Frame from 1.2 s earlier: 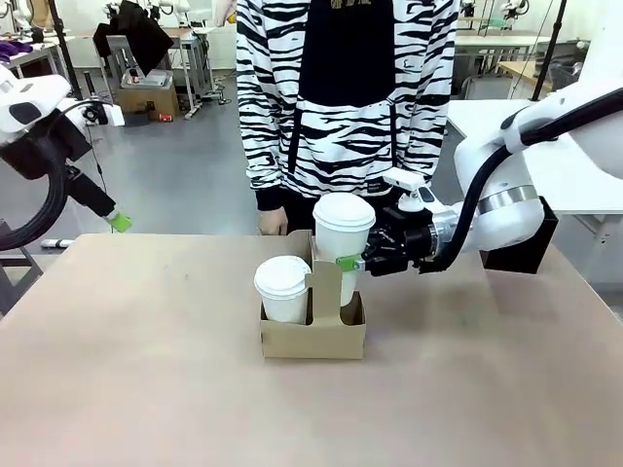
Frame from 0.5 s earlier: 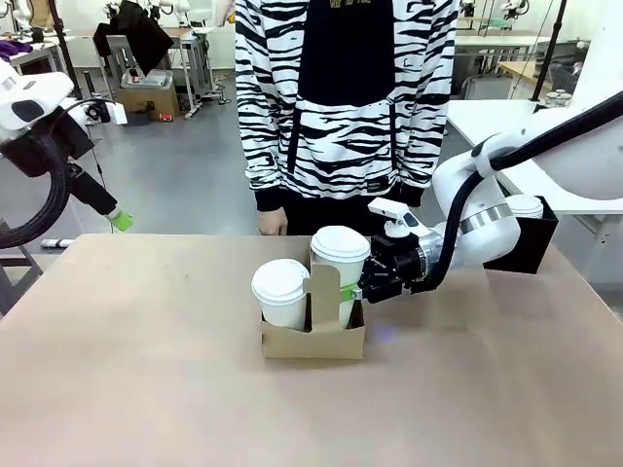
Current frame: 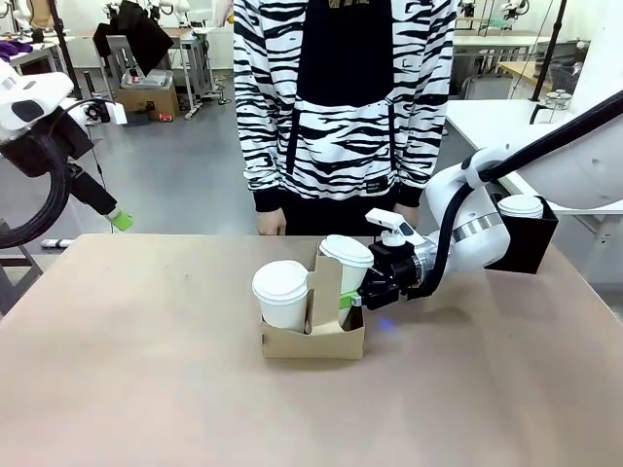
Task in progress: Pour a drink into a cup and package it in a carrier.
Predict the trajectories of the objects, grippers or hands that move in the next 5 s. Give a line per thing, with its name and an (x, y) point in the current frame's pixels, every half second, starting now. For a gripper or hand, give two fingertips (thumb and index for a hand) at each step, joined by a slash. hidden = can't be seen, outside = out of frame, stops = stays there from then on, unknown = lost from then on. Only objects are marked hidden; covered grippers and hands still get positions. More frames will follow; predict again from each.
white lidded paper cup: (341, 280) (345, 275) (350, 270) (349, 274) (345, 280) (344, 287) stops
hand on the left: (281, 234)/(274, 239) (281, 234)/(273, 239) (280, 234)/(273, 239) (280, 234)/(273, 239) (280, 234)/(273, 239) (282, 234)/(274, 239) (283, 234)/(275, 239) (282, 234)/(275, 239) (282, 234)/(274, 239) (282, 233)/(274, 238) (303, 218)/(296, 225)
robot's right gripper: (314, 287)/(335, 303) (319, 283)/(339, 300) (323, 274)/(343, 292) (324, 277)/(344, 295) (323, 282)/(344, 304) (330, 276)/(350, 301) (371, 256)/(385, 282) (465, 247)/(454, 264) (498, 244)/(475, 257) stops

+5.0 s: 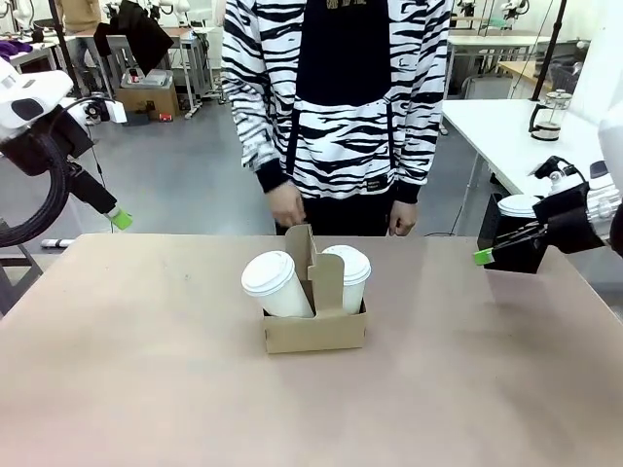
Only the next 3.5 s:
white lidded paper cup: (344, 287) (344, 287) (345, 284) (414, 163) (484, 117) (530, 117) (549, 120) (553, 120)
white lidded paper cup: (282, 292) (282, 292) (283, 286) (387, 170) (500, 122) (560, 117) (575, 118) hidden
brown cardboard cup carrier: (314, 303) (314, 303) (315, 297) (401, 181) (488, 132) (545, 124) (563, 125) (565, 125)
hand on the left: (303, 218)/(296, 225) (311, 203)/(297, 220) (317, 237)/(307, 244) (417, 120)/(408, 128) (513, 80)/(505, 87) (565, 82)/(568, 87) (581, 88)/(589, 93) (563, 102)/(569, 105)
hand on the right: (391, 233)/(398, 234) (387, 222)/(393, 222) (373, 193)/(376, 194) outside outside outside outside outside

